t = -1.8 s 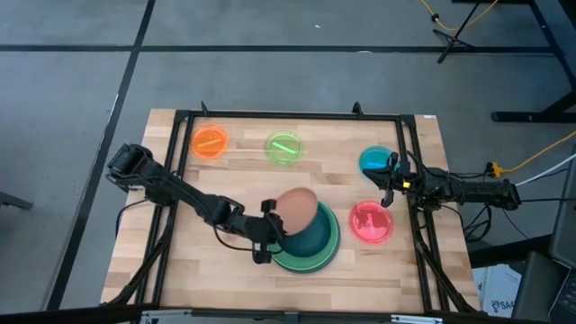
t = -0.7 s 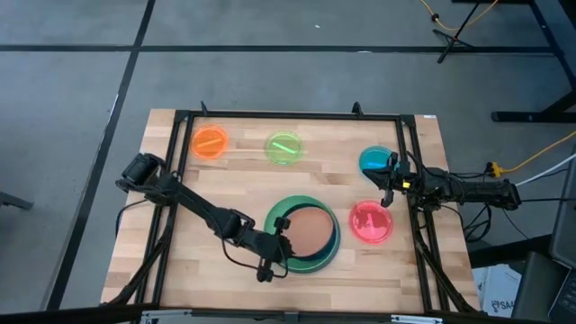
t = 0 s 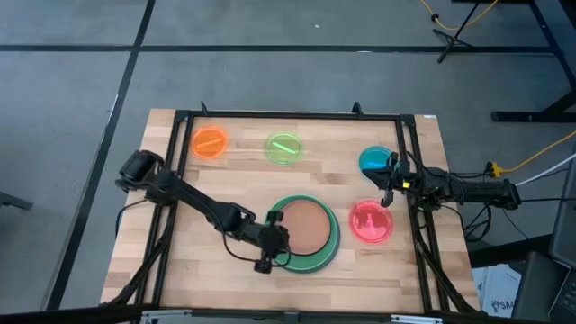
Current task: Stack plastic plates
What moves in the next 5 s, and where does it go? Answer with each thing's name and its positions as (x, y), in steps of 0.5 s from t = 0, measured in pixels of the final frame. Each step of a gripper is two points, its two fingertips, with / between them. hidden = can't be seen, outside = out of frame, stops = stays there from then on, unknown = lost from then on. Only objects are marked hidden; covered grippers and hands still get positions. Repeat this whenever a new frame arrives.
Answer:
translucent orange plate: (209, 142) (209, 142) (209, 142) (209, 142) (209, 142) (209, 142) (209, 142) (216, 144) (232, 150) (249, 156) (277, 174)
robot's left gripper: (288, 245)/(287, 252) (279, 233)/(277, 240) (264, 190)/(265, 196) (258, 160)/(261, 165) (235, 146)/(240, 154) (220, 149)/(226, 156) (217, 149)/(223, 156) (221, 154)/(223, 156) (229, 159)/(229, 159) (252, 171)/(252, 171) (274, 191)/(274, 191)

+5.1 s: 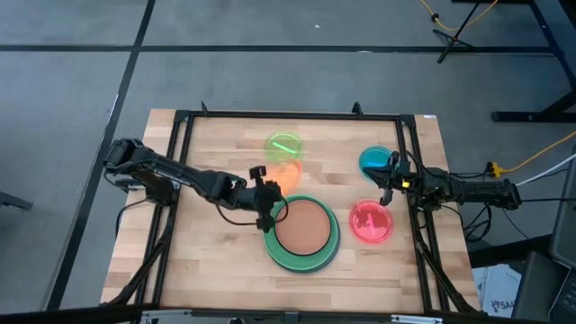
translucent orange plate: (283, 178) (299, 209) (304, 222) (301, 229) stops
translucent lime green plate: (284, 148) (284, 148) (284, 148) (284, 148) (284, 148) (283, 147) (280, 146) (278, 145) (283, 157) (292, 177) (301, 196)
robot's left gripper: (279, 195)/(279, 195) (291, 228)/(291, 228) (294, 232)/(293, 237) (287, 187)/(286, 194) (274, 159)/(274, 165) (275, 159)/(274, 165) (276, 160)/(276, 165) (275, 160)/(275, 161) (281, 158)/(281, 158) (286, 185)/(286, 185) (290, 214)/(290, 214)

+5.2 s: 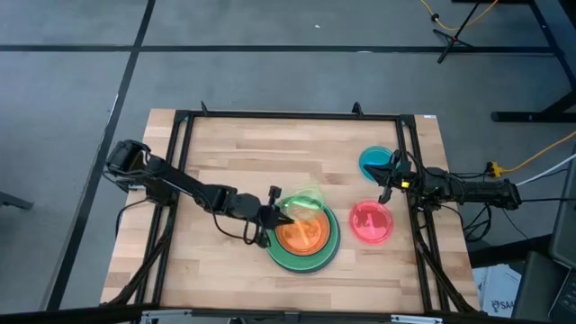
translucent lime green plate: (304, 204) (304, 212) (304, 219) stops
translucent pink plate: (371, 221) (371, 221) (371, 221) (371, 221) (371, 221) (371, 221) (371, 221) (370, 221) (369, 221) (365, 222) (347, 228)
robot's left gripper: (294, 221)/(294, 221) (299, 229)/(299, 229) (298, 232)/(298, 235) (288, 235)/(287, 241) (284, 250)/(283, 257) (280, 249)/(279, 256) (280, 249)/(279, 256) (280, 249)/(279, 255) (279, 250)/(278, 256) (277, 253)/(276, 259) (267, 249)/(266, 256)
robot's right gripper: (364, 167)/(364, 166) (363, 169)/(363, 169) (361, 181)/(361, 180) (361, 185)/(361, 184) (362, 187)/(361, 179) (351, 194)/(351, 186) (358, 203)/(361, 195) (360, 201)/(362, 192) (365, 207)/(366, 199) (365, 203)/(365, 203) (363, 209)/(363, 209)

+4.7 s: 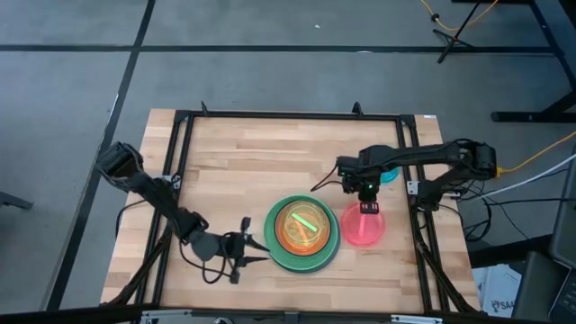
translucent pink plate: (362, 224) (337, 230) (307, 218) (301, 219) (302, 218) (302, 221) (301, 228) stops
translucent blue plate: (379, 164) (379, 164) (379, 164) (379, 164) (379, 164) (379, 164) (379, 164) (379, 164) (379, 164) (374, 160) (369, 157)
robot's right gripper: (365, 204)/(365, 204) (343, 208)/(343, 208) (317, 198)/(317, 198) (311, 197)/(311, 197) (311, 196)/(311, 196) (311, 197)/(311, 195) (315, 193)/(316, 184) (330, 176)/(333, 166) (358, 160)/(364, 153) (360, 168)/(366, 162) (360, 169)/(362, 167)

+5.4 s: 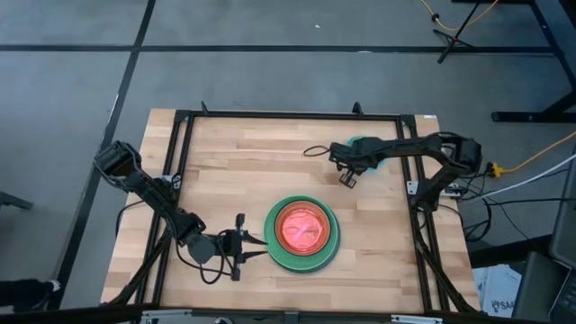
translucent blue plate: (365, 154) (324, 179) (300, 218) (302, 224) stops
robot's left gripper: (268, 245)/(268, 251) (268, 245)/(268, 252) (268, 246)/(268, 252) (268, 246)/(268, 252) (263, 213)/(263, 220) (250, 175)/(250, 181) (236, 168)/(237, 173) (233, 167)/(234, 172) (234, 174)/(234, 180) (231, 170)/(231, 175) (229, 167)/(230, 172)
robot's right gripper: (357, 166)/(357, 166) (327, 188)/(327, 188) (312, 235)/(312, 235) (314, 243)/(313, 240) (320, 220)/(318, 212) (324, 180)/(323, 173) (337, 165)/(337, 163) (353, 164)/(353, 164) (358, 178)/(358, 178) stops

